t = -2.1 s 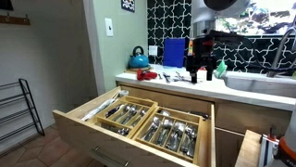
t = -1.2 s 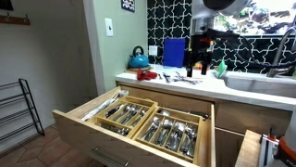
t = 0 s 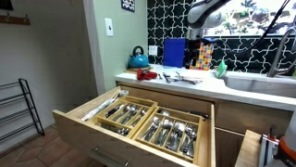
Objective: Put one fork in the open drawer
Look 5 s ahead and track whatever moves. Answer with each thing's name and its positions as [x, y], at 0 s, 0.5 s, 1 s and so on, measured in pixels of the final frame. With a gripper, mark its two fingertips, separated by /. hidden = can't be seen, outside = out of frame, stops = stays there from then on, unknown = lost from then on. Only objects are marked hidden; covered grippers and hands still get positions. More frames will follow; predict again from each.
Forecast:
gripper: [194, 66]/[188, 69] [194, 67]/[189, 70] [194, 69]/[189, 72] [192, 76]/[186, 80] [188, 78]/[184, 81] [185, 80]/[182, 82] [183, 80]/[181, 83] [182, 82]/[181, 83] [182, 82]/[181, 82] [184, 78]/[184, 78] [183, 83]/[182, 83]

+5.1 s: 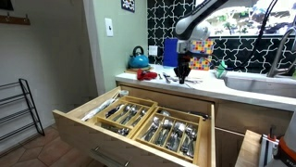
silver fork: [183, 83] [178, 87] [174, 90] [169, 94] [170, 105] [171, 116] [170, 124] [166, 127] [164, 129] [163, 132] [162, 133]
gripper: [182, 84]/[182, 84] [170, 87]/[169, 87] [168, 92]/[167, 92] [169, 93]/[167, 93] [174, 103]/[173, 103] [175, 114]/[174, 114] [172, 120]/[171, 120] [168, 124]/[167, 124] [166, 127]/[165, 126] [165, 130]/[164, 129] [164, 132]/[161, 130]

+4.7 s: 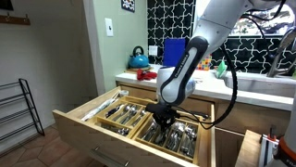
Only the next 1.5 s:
gripper: [163, 131]/[162, 131] [167, 132]/[159, 130] [166, 119]/[152, 115] [173, 102]/[156, 102]

